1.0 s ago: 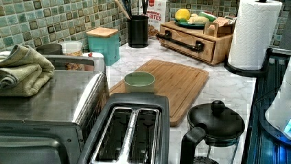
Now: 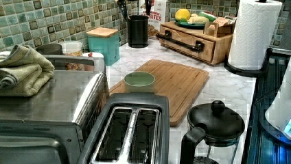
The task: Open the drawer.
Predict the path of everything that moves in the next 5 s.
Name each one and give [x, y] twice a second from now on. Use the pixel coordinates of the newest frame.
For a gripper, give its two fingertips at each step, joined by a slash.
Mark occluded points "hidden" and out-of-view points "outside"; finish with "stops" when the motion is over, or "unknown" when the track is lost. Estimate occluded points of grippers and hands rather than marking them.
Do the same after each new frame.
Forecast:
black robot gripper: [128, 19]/[148, 14] [132, 21]/[150, 17] [142, 24]/[158, 20] [152, 30]/[167, 24] [157, 35]/[171, 27] [162, 39]/[175, 31] [165, 43]/[177, 33] [165, 44]/[179, 35] [164, 49]/[178, 42] [163, 54]/[177, 46] [162, 56]/[175, 48]

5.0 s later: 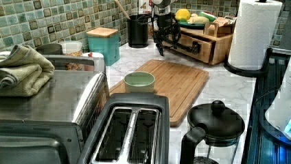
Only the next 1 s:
wooden drawer with black handle: [191, 42] [179, 47] [168, 51]
black robot gripper: [162, 56]/[175, 48] [145, 57]/[161, 50] [128, 59]/[146, 53]

